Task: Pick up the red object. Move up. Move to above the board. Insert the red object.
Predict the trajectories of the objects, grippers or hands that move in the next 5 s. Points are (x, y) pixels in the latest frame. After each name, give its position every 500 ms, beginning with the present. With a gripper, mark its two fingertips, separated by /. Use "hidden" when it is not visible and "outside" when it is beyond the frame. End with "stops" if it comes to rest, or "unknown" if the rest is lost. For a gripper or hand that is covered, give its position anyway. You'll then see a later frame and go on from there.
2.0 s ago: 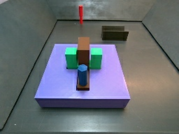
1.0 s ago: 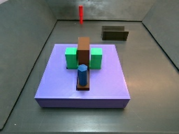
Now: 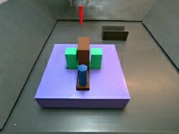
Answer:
red peg: (81, 15) (81, 15) (81, 15) (80, 14) (79, 14) (78, 14) (78, 13) (77, 3) hidden hidden hidden
gripper: (86, 6)/(72, 5) (86, 13)/(72, 11) (86, 12)/(72, 11) (82, 12)/(76, 12) (81, 13)/(75, 12) (81, 12)/(75, 11) (81, 12)/(75, 11) outside outside outside outside

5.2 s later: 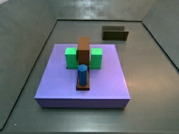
red peg: hidden hidden (82, 1) (83, 7) (84, 18) (85, 27) (84, 32) (85, 36) (85, 40) (85, 43) (85, 46)
gripper: outside outside outside outside (91, 12)/(78, 12) (90, 26)/(79, 26) (89, 30)/(78, 30) (90, 33)/(79, 33) (90, 37)/(79, 37) (89, 41)/(78, 40) (91, 43)/(80, 42)

